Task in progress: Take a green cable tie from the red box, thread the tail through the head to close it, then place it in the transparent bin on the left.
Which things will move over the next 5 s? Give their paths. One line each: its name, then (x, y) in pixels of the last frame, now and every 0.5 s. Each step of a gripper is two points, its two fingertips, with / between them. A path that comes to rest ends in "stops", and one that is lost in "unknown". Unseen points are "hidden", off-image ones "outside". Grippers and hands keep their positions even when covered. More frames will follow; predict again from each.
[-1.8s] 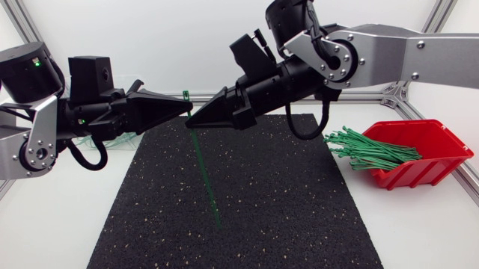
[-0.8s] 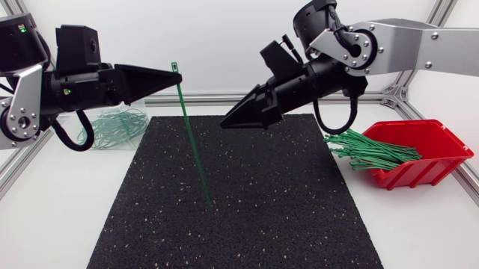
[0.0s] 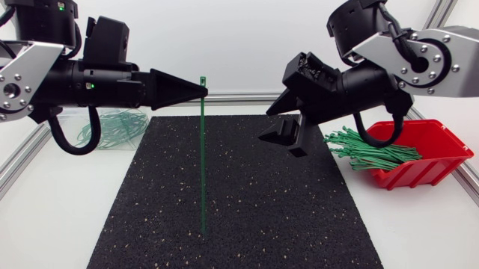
green cable tie: (203, 157) (204, 146) (201, 149) (201, 149) (201, 148) (201, 149) (201, 151) (201, 152) (201, 154) stops
robot's right gripper: (257, 141)/(266, 115) (262, 162)/(270, 125) (261, 171)/(263, 131) (250, 165)/(245, 128) (236, 172)/(222, 142) (220, 191)/(196, 170) (210, 201)/(185, 192) (203, 200)/(185, 195) (196, 201)/(184, 198) (190, 200)/(185, 199) (187, 197)/(186, 197)

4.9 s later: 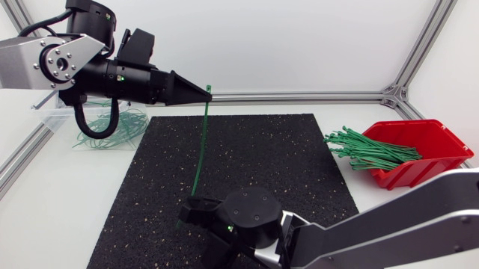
green cable tie: (201, 157) (200, 155) (199, 154) (199, 157) (200, 160) (200, 161) (201, 162) (205, 160) (206, 146) (220, 141) (225, 144)
robot's left gripper: (212, 100)/(212, 100) (210, 98)/(210, 98) (210, 98)/(210, 98) (211, 99)/(211, 99) (209, 102)/(209, 102) (210, 102)/(210, 102) (210, 102)/(210, 102) (210, 103)/(210, 103) (206, 87)/(206, 87) (216, 98)/(216, 98) (214, 98)/(214, 98)
robot's right gripper: (188, 199)/(186, 198) (187, 189)/(186, 189) (188, 188)/(187, 187) (192, 193)/(185, 190) (197, 203)/(190, 201) (196, 211)/(190, 209) (194, 213)/(192, 213) (189, 211)/(189, 211) (179, 179)/(179, 179) (202, 182)/(202, 182) (198, 212)/(198, 212)

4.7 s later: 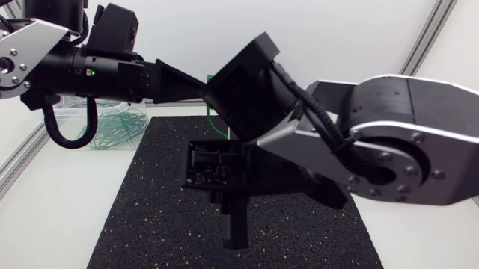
green cable tie: (227, 140) (223, 146) (221, 149) (223, 145) (226, 145) (229, 140) (222, 132) (221, 119) (219, 122) (214, 123) (209, 123)
robot's left gripper: (214, 95)/(214, 95) (214, 99)/(214, 99) (220, 106)/(220, 106) (224, 102)/(224, 102) (225, 110)/(225, 110) (223, 98)/(223, 98) (221, 101)/(221, 101) (220, 95)/(220, 95) (221, 86)/(221, 86) (223, 82)/(223, 82) (220, 79)/(220, 79)
robot's right gripper: (199, 184)/(199, 184) (198, 213)/(198, 213) (216, 177)/(216, 177) (219, 165)/(219, 165) (215, 147)/(215, 147) (214, 132)/(214, 132) (198, 101)/(198, 101) (207, 71)/(207, 71) (202, 90)/(202, 90) (193, 92)/(193, 92) (182, 94)/(182, 94)

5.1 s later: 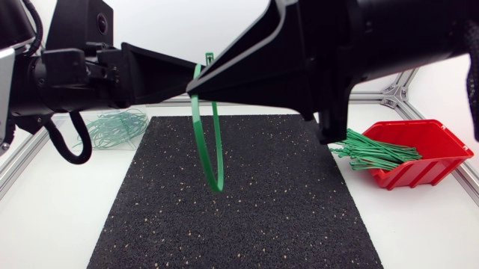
green cable tie: (208, 123) (212, 125) (215, 128) (217, 128) (219, 128) (220, 126) (219, 123) (219, 123) (214, 121) (209, 122) (205, 124)
robot's left gripper: (220, 79)/(220, 79) (220, 75)/(220, 75) (220, 87)/(220, 87) (226, 86)/(226, 86) (228, 86)/(228, 86) (227, 84)/(227, 84) (226, 83)/(226, 83) (226, 83)/(226, 83) (225, 84)/(225, 84) (221, 84)/(221, 84) (216, 85)/(216, 85)
robot's right gripper: (182, 91)/(182, 91) (195, 73)/(195, 73) (197, 80)/(197, 80) (194, 79)/(194, 79) (198, 77)/(198, 77) (202, 78)/(202, 78) (204, 69)/(204, 69) (206, 69)/(206, 69) (202, 63)/(202, 63) (201, 51)/(204, 61) (214, 44)/(218, 58)

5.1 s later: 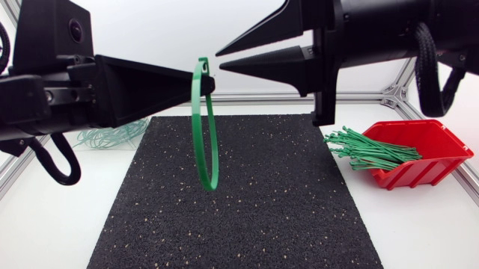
green cable tie: (204, 124) (208, 141) (209, 142) (209, 143) (208, 143) (207, 144) (205, 134) (202, 120) (199, 107) (207, 100) (156, 57)
robot's left gripper: (217, 88)/(217, 88) (218, 104)/(218, 104) (219, 105)/(219, 105) (219, 105)/(219, 105) (220, 106)/(220, 106) (222, 109)/(222, 109) (222, 115)/(222, 115) (221, 107)/(221, 107) (212, 73)/(212, 73) (206, 77)/(206, 77) (148, 40)/(148, 40)
robot's right gripper: (210, 53)/(214, 66) (197, 58)/(201, 71) (206, 64)/(210, 76) (205, 69)/(209, 81) (195, 79)/(197, 83) (200, 79)/(200, 80) (200, 87)/(200, 87) (206, 84)/(208, 87) (226, 83)/(238, 97) (272, 68)/(286, 81) (313, 65)/(330, 73)

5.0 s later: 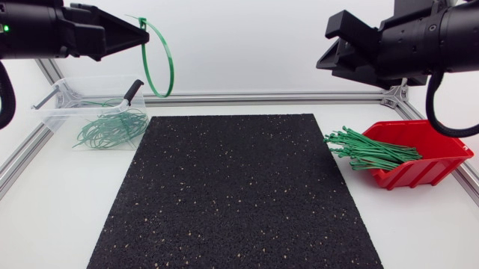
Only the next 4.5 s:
green cable tie: (156, 57) (100, 35) (94, 57) (101, 89) (107, 99) (112, 109) stops
robot's left gripper: (148, 40)/(148, 40) (89, 22)/(89, 22) (83, 44)/(83, 44) (79, 65)/(95, 71) (56, 52)/(92, 65) (48, 46)/(94, 62) (39, 74)/(89, 88) (40, 104)/(91, 113) (42, 128)/(92, 135) (51, 156)/(96, 159)
robot's right gripper: (313, 65)/(330, 73) (346, 64)/(364, 69) (356, 68)/(376, 72) (353, 74)/(387, 76) (363, 67)/(411, 66) (396, 74)/(450, 73) (418, 99)/(475, 98) (406, 127)/(460, 126) (382, 154)/(428, 153) (374, 163)/(417, 161)

